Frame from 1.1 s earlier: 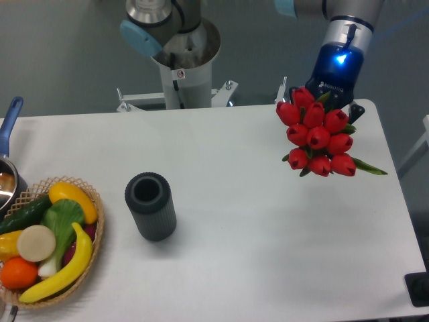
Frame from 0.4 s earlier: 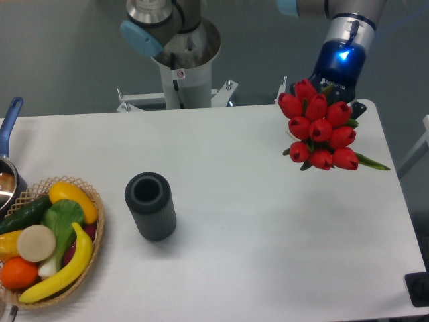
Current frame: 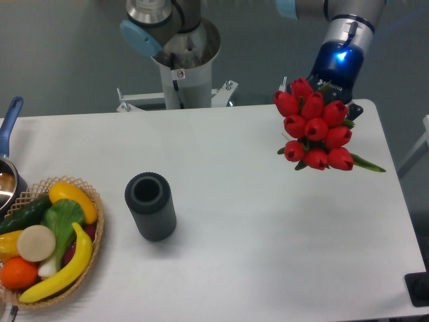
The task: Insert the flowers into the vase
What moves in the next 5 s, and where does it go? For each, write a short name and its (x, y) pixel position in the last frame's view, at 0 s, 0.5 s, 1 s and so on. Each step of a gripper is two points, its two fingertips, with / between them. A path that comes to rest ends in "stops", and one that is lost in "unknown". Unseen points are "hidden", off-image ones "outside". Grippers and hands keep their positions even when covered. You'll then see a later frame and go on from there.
red tulip bouquet: (317, 127) (272, 129) (217, 119) (171, 102) (143, 100) (126, 106) (131, 124) (132, 140) (135, 153) (141, 163) (146, 173)
gripper: (314, 150)/(299, 145) (278, 158)/(263, 150) (215, 156)/(202, 147) (172, 140)/(161, 129) (136, 137)/(127, 125) (127, 143)/(119, 131) (133, 157)/(125, 145) (128, 169)/(120, 156) (131, 176)/(123, 163) (138, 184)/(130, 172) (145, 193)/(137, 181)

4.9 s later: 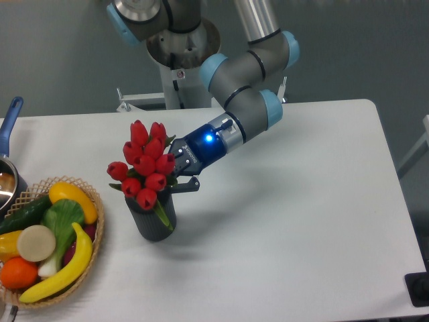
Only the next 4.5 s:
red tulip bouquet: (145, 172) (147, 178) (140, 186) (139, 187) (139, 187) (139, 187) (139, 188) (140, 190) (141, 193) (141, 194)
dark gray ribbed vase: (151, 207) (151, 207) (151, 207) (151, 207) (151, 207) (151, 207) (152, 208) (157, 212) (162, 216) (164, 219)
gripper: (144, 192)/(137, 180) (147, 197)/(140, 186) (155, 204)/(138, 178) (161, 204)/(138, 172) (176, 203)/(151, 171) (220, 180)/(189, 156) (305, 136)/(266, 125) (353, 95)/(312, 91) (365, 68)/(328, 57) (371, 53)/(340, 39)

